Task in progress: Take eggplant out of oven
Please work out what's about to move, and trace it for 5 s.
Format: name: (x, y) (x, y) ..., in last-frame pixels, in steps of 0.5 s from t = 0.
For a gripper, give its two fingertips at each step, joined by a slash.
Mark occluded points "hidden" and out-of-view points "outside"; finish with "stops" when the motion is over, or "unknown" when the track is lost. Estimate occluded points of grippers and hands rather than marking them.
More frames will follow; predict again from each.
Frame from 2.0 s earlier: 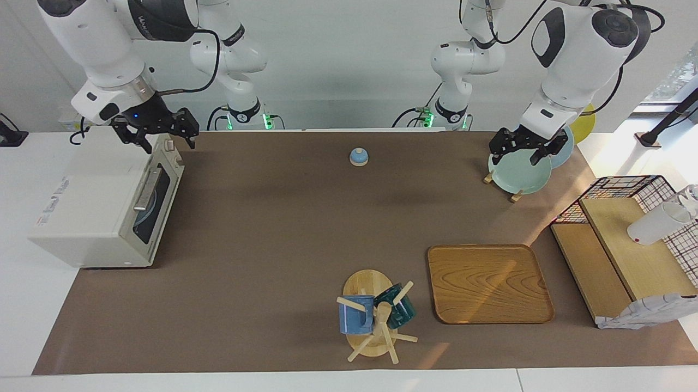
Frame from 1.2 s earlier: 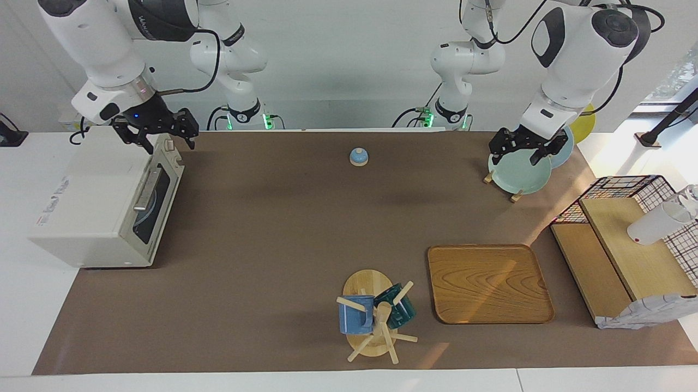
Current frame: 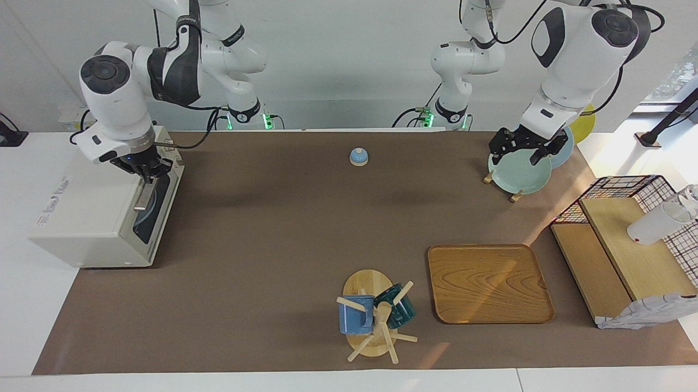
toaster oven door: (156, 207) (156, 207) (158, 206) (166, 206) (177, 210) (186, 216) (191, 220) stops
robot's right gripper: (148, 180)/(149, 180) (146, 185)/(146, 185) (153, 187)/(154, 187) (184, 196)/(185, 196) (205, 208)/(206, 208) (217, 217)/(217, 217) (221, 224)/(222, 224) (238, 223)/(238, 224) (218, 213)/(237, 215) (180, 206)/(203, 208) (175, 206)/(195, 207)

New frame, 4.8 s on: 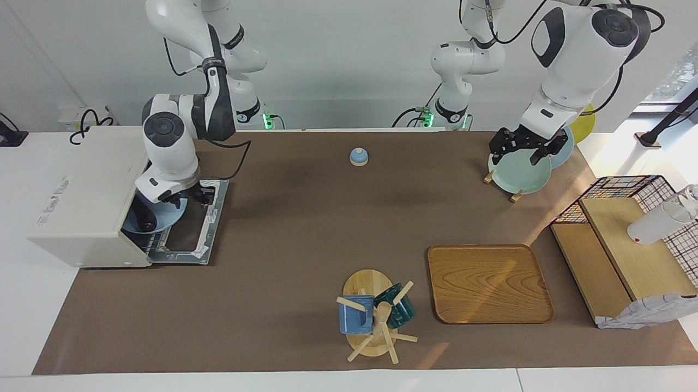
light blue plate: (155, 206) (155, 206) (202, 209) (268, 201) (340, 206) (355, 208) stops
dark purple eggplant: (141, 212) (141, 212) (192, 213) (259, 205) (330, 206) (360, 207) (353, 207) (345, 207) stops
robot's left gripper: (497, 162)/(532, 162) (497, 162)/(532, 162) (497, 162)/(532, 162) (497, 162)/(532, 162) (497, 162)/(532, 162) (497, 162)/(532, 162) (497, 162)/(532, 162) (494, 163)/(530, 162) (422, 170)/(456, 170) (351, 194)/(381, 195) (336, 205)/(364, 206)
robot's right gripper: (175, 206)/(198, 207) (180, 207)/(186, 206) (228, 202)/(229, 202) (322, 196)/(323, 196) (378, 206)/(378, 206) (382, 210)/(396, 211) (328, 211)/(333, 211) (253, 222)/(254, 222) (232, 220)/(233, 220) (224, 218)/(225, 218) (221, 217)/(221, 217)

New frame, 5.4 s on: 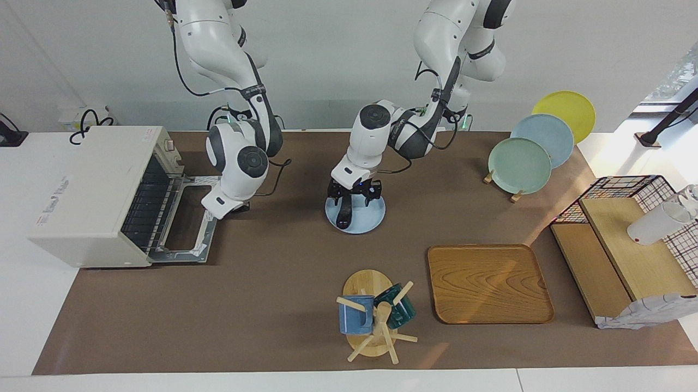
toaster oven door: (189, 218) (159, 206) stops
dark purple eggplant: (345, 207) (345, 207) (345, 207) (365, 215) (443, 237) (482, 268) (496, 283) stops
robot's left gripper: (336, 207)/(364, 207) (334, 206)/(360, 207) (343, 209)/(353, 209) (361, 215)/(371, 215) (446, 238)/(457, 237) (490, 273)/(500, 271) (489, 279)/(499, 277) (492, 273)/(521, 267) (516, 215)/(550, 209) (509, 172)/(542, 165) (504, 168)/(538, 162)
robot's right gripper: (210, 204)/(210, 204) (157, 182)/(157, 182) (160, 161)/(163, 161) (150, 146)/(174, 146) (139, 155)/(179, 154) (143, 156)/(183, 155) (150, 154)/(190, 153) (141, 153)/(181, 153) stops

